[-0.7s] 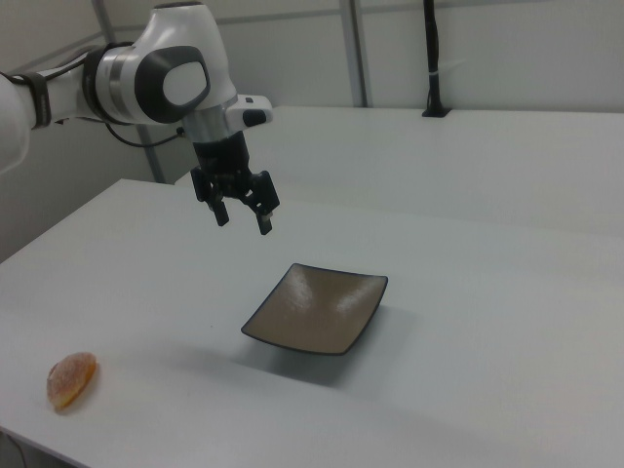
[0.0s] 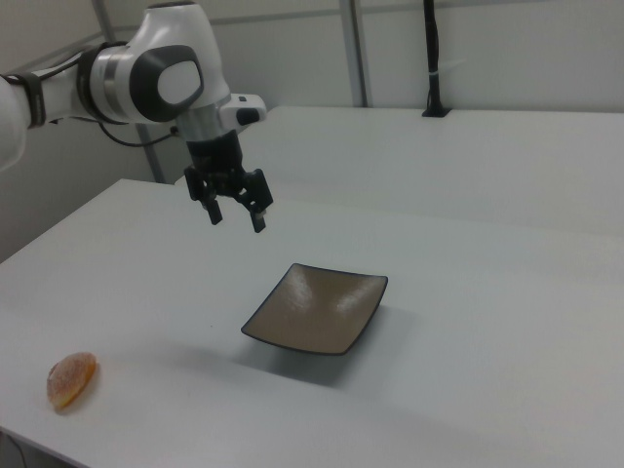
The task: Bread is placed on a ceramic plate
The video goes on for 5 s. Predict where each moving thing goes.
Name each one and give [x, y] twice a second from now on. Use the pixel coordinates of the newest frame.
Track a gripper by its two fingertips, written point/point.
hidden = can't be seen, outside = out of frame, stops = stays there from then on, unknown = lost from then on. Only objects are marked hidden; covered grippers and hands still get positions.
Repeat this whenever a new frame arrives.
oval bread roll: [71, 380] [71, 380] [71, 380] [71, 380] [71, 380] [68, 381] [64, 383] [104, 355] [155, 319] [207, 283] [247, 289]
gripper: [261, 231]/[222, 224] [205, 246]/[164, 243] [135, 290]/[90, 291] [89, 327]/[42, 330] [89, 347]/[43, 349] [86, 362]/[41, 363] [73, 373]/[53, 374] [72, 364]/[59, 365] [127, 313]/[115, 313] [213, 276]/[202, 274] [276, 273]/[265, 270]

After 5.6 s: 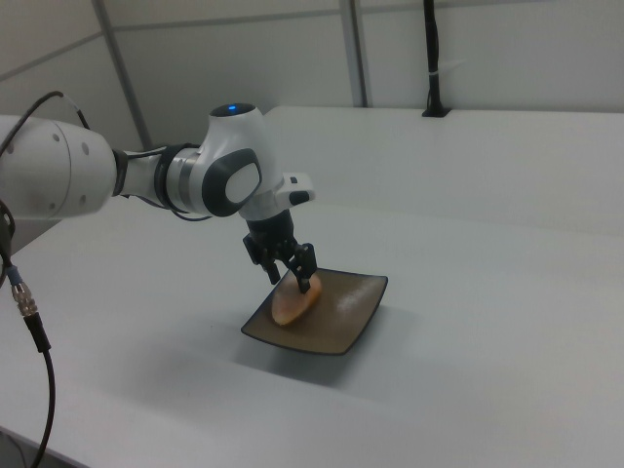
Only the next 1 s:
oval bread roll: [296, 297] [311, 303] [325, 308]

